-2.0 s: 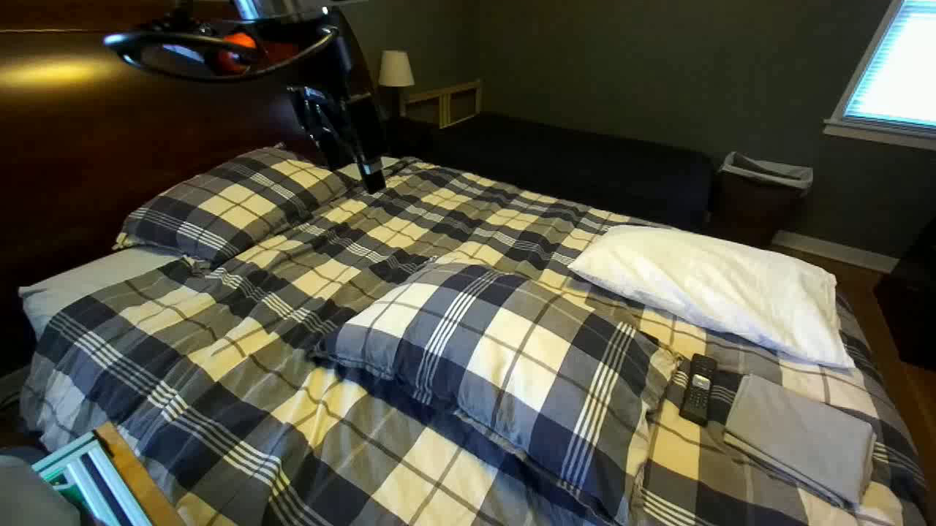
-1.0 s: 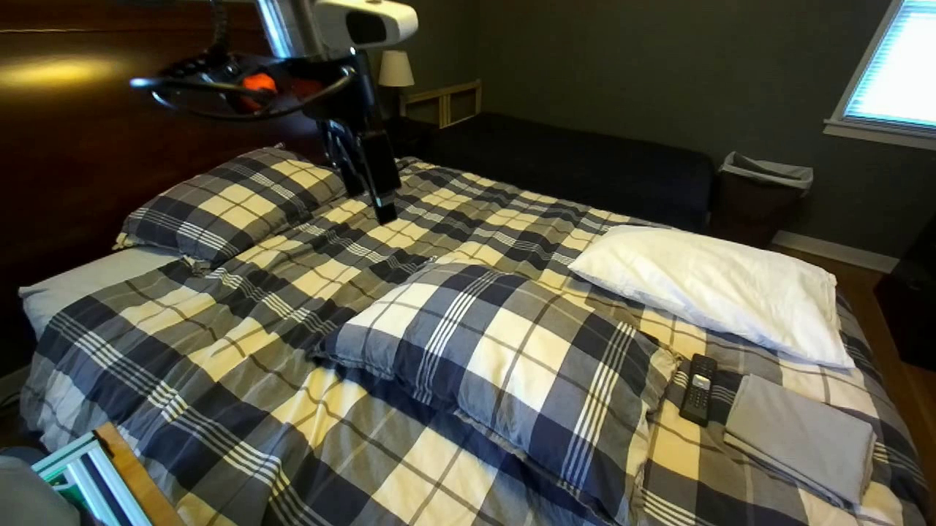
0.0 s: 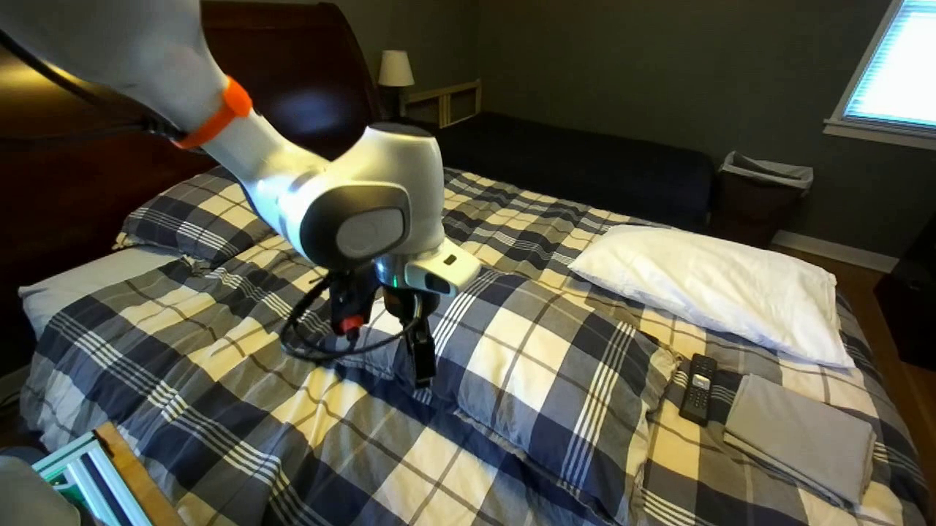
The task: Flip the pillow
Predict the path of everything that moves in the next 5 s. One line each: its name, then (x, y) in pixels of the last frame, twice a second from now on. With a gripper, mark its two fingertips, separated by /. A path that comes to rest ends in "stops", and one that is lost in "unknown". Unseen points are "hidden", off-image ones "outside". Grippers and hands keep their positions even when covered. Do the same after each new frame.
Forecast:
plaid pillow: (506, 371) (506, 371) (506, 371) (506, 371) (506, 371) (506, 371) (506, 370) (506, 370) (503, 370) (494, 370) (480, 372)
gripper: (423, 383)/(410, 344) (437, 411)/(433, 365) (454, 406)/(451, 361) (456, 418)/(454, 372) (460, 439)/(458, 392) (460, 435)/(460, 393) (462, 410)/(461, 395) (462, 399)/(462, 397) (449, 393)/(449, 390) (430, 358)/(430, 356) (415, 327)/(416, 324)

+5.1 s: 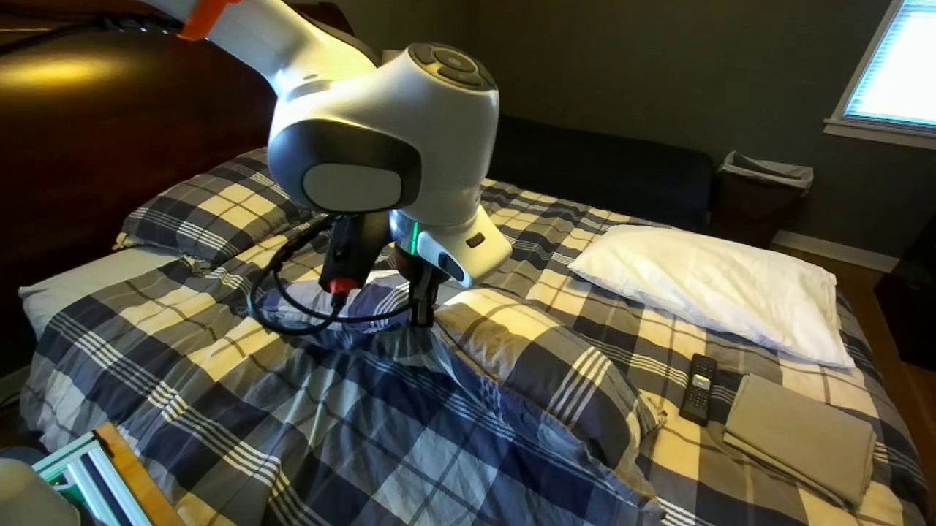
plaid pillow: (478, 373) (469, 368) (462, 371) (439, 388) (415, 405) (437, 402) (466, 396) (488, 390) (503, 383) (515, 381) (526, 383)
gripper: (418, 324)/(418, 321) (431, 301)/(431, 298) (423, 311)/(423, 308) (395, 302)/(395, 299) (387, 275)/(388, 271) (412, 291)/(412, 288) (422, 261)/(421, 258) (443, 262)/(442, 260) (485, 256)/(484, 254) (507, 255)/(505, 244) (530, 251)/(515, 216)

